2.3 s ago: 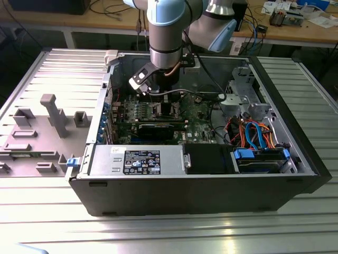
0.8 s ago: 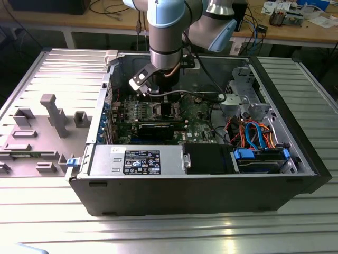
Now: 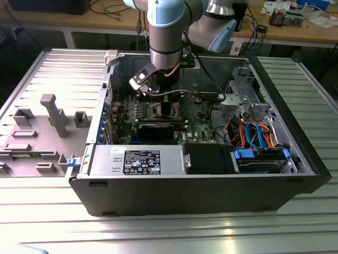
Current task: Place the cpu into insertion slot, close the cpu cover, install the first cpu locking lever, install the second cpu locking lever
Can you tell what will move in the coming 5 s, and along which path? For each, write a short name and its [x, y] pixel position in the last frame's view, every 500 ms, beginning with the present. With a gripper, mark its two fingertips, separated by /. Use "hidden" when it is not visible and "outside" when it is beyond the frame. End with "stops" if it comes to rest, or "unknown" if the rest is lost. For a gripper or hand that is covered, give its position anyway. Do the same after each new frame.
gripper: [166, 117]/[165, 104] [166, 117]/[165, 104] [166, 117]/[165, 103] [166, 117]/[165, 103] [166, 117]/[165, 104] [166, 117]/[165, 103] [166, 116]/[165, 101] [166, 111]/[166, 100] [166, 107]/[166, 105] stops

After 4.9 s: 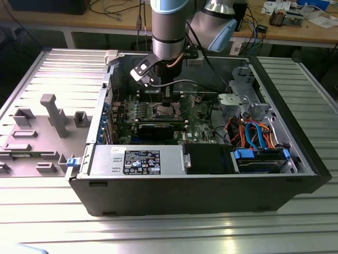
gripper: [166, 106]/[166, 106] [166, 106]/[166, 106] [167, 106]/[167, 105] [167, 101]/[167, 101] [166, 101]/[166, 101] [166, 100]/[166, 100] [166, 100]/[166, 100] [166, 100]/[166, 100] [166, 98]/[166, 98] [167, 96]/[167, 96] [168, 96]/[168, 96]

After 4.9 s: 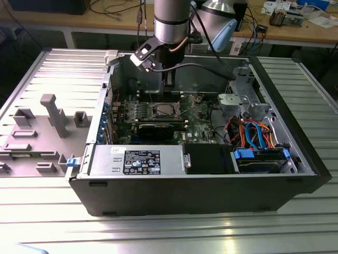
gripper: [167, 96]/[167, 96] [171, 95]/[171, 95] [171, 94]/[171, 93] [171, 93]/[171, 93] [171, 93]/[171, 93] [173, 93]/[173, 93] [175, 92]/[175, 92] stops

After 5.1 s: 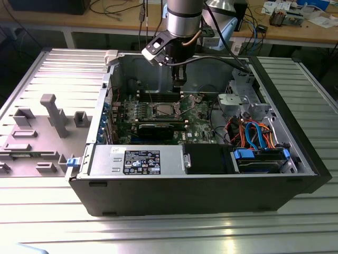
gripper: [176, 92]/[176, 92] [177, 92]/[177, 92] [178, 92]/[178, 92] [178, 92]/[178, 92] [178, 92]/[178, 92] [182, 92]/[182, 92] [188, 94]/[188, 94] [194, 95]/[194, 95] [200, 97]/[200, 96] [201, 99]/[201, 99] [199, 101]/[199, 101]

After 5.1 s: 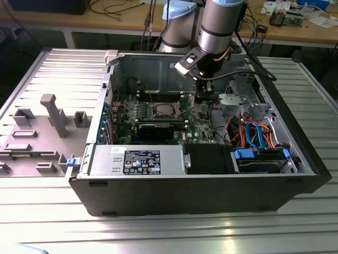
gripper: [198, 101]/[198, 101] [197, 100]/[197, 100] [195, 100]/[195, 100] [192, 100]/[192, 100] [191, 100]/[191, 100] [191, 100]/[191, 100] [191, 100]/[191, 100] [189, 100]/[189, 100] stops

